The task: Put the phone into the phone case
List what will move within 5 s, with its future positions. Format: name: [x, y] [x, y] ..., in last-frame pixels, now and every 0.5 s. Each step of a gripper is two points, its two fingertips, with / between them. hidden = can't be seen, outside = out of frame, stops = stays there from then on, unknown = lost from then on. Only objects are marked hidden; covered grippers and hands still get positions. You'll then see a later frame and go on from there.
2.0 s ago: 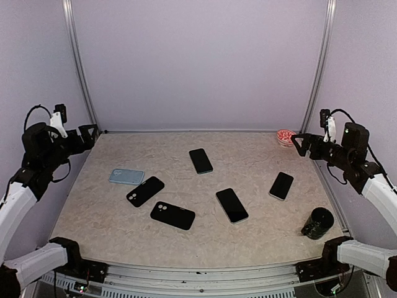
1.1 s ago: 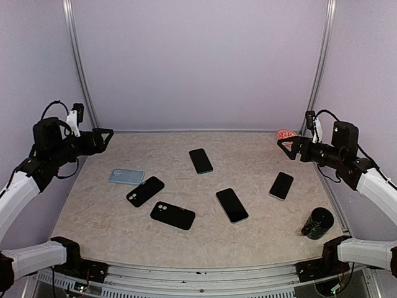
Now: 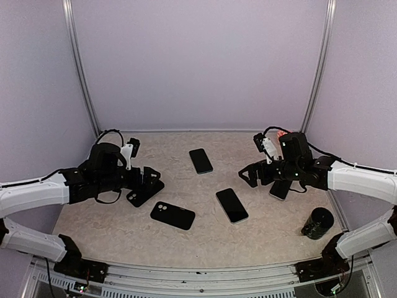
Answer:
robot's left gripper: [138, 172]/[159, 175] [138, 185]/[159, 187] [140, 189]/[161, 192] [147, 198]/[166, 201] [152, 199]/[172, 203] [153, 192]/[174, 195] [154, 180]/[177, 181] [148, 178]/[172, 177] [148, 181]/[172, 180] [149, 181]/[172, 177] [158, 184]/[180, 180]
robot's right gripper: [239, 174]/[258, 166] [236, 181]/[255, 172] [237, 182]/[257, 173] [236, 189]/[255, 179] [229, 206]/[248, 194] [228, 211]/[247, 199] [226, 214]/[246, 202] [225, 216]/[246, 204] [224, 216]/[242, 206] [225, 213]/[240, 205] [227, 211]/[241, 201]

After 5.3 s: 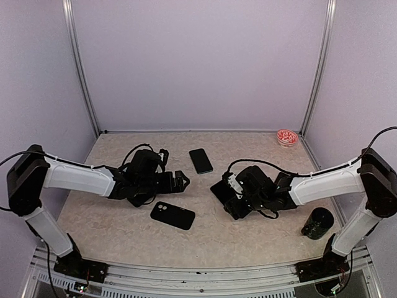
large black phone with silver edge: [228, 197] [225, 196] [222, 195] [219, 196] [217, 198] [211, 187] [205, 176] [201, 169] [203, 169] [205, 171] [207, 171]
robot's left gripper: [168, 184]/[189, 182] [190, 183]/[206, 183] [208, 188]/[219, 189] [216, 191]/[217, 191] [213, 193]/[214, 193] [205, 182]/[205, 182] [199, 174]/[199, 175] [193, 163]/[193, 163] [195, 162]/[195, 162] [199, 169]/[199, 169] [199, 167]/[200, 167]
robot's right gripper: [226, 208]/[239, 197] [222, 207]/[235, 194] [219, 207]/[232, 192] [218, 205]/[231, 191] [216, 206]/[235, 185] [219, 200]/[237, 181] [225, 190]/[239, 176] [223, 178]/[232, 172] [216, 178]/[218, 176] [212, 176]/[211, 175] [210, 178]/[208, 178]

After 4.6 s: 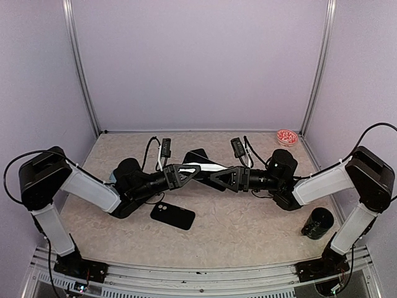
large black phone with silver edge: [205, 171] [207, 171] [207, 173] [210, 176] [221, 174] [231, 173] [235, 176] stops
robot's left gripper: [199, 168]/[199, 168] [200, 167]/[200, 167] [197, 165]/[198, 164] [181, 171]/[189, 168] [170, 179]/[186, 180] [170, 179]/[188, 191] [176, 194]/[186, 206] [180, 203]/[186, 211] [187, 206]/[190, 210] [192, 205]/[197, 213] [193, 204]/[197, 211]
robot's right gripper: [211, 177]/[209, 176] [209, 179]/[208, 178] [208, 181]/[208, 181] [212, 184]/[212, 184] [222, 181]/[222, 181] [232, 178]/[233, 178] [236, 182]/[236, 181] stops

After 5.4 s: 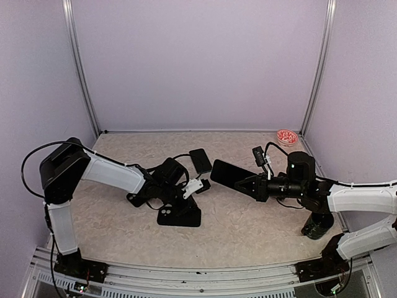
large black phone with silver edge: [236, 178] [237, 178] [246, 171] [251, 167] [250, 169] [245, 167] [241, 167] [241, 169] [241, 173] [242, 176] [240, 179]
black phone case: [179, 217] [188, 216] [198, 207] [203, 203] [203, 202] [203, 202] [203, 202] [203, 202] [205, 202] [211, 201] [212, 201]
robot's left gripper: [196, 207]/[197, 210] [199, 205]/[199, 205] [210, 193]/[211, 193] [216, 188]/[219, 197] [204, 182]/[215, 194] [187, 179]/[208, 184] [178, 182]/[199, 177] [178, 195]/[197, 185] [183, 201]/[202, 190] [191, 195]/[210, 184] [181, 185]/[199, 174]
robot's right gripper: [236, 184]/[237, 184] [236, 184]/[237, 184] [246, 175]/[246, 175] [251, 172]/[252, 171] [250, 174]/[251, 173] [244, 172]/[245, 172] [240, 173]/[241, 172] [239, 174]/[240, 174] [240, 177]/[240, 177] [243, 180]/[244, 180] [243, 185]/[244, 185]

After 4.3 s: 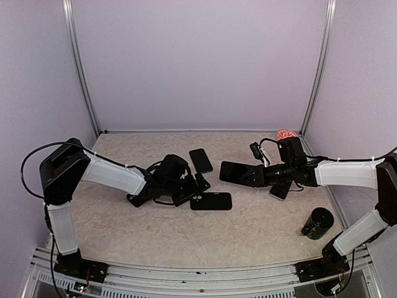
large black phone with silver edge: [243, 174] [240, 178] [238, 182] [232, 183] [224, 186] [220, 190] [217, 194] [214, 198] stops
robot's left gripper: [190, 197]/[209, 186] [188, 189]/[206, 178] [179, 173]/[196, 162] [187, 181]/[204, 172] [190, 189]/[207, 180] [192, 191]/[208, 182] [192, 193]/[209, 184] [190, 196]/[207, 187] [191, 201]/[209, 192] stops
robot's right gripper: [241, 179]/[242, 179] [244, 183]/[245, 183] [237, 186]/[238, 187] [232, 187]/[232, 188] [223, 191]/[224, 191] [219, 198]/[220, 199] [219, 200]/[219, 201] [217, 202]/[218, 203] stops

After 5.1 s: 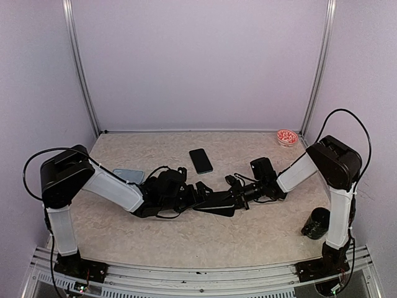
robot's left gripper: [194, 201]/[212, 192] [194, 201]/[212, 192] [194, 201]/[212, 192] [194, 201]/[212, 192] [193, 201]/[211, 193] [192, 202]/[211, 193] [196, 203]/[214, 195] [205, 205]/[219, 197] [205, 204]/[219, 197] [206, 205]/[216, 200] [208, 205]/[215, 200]

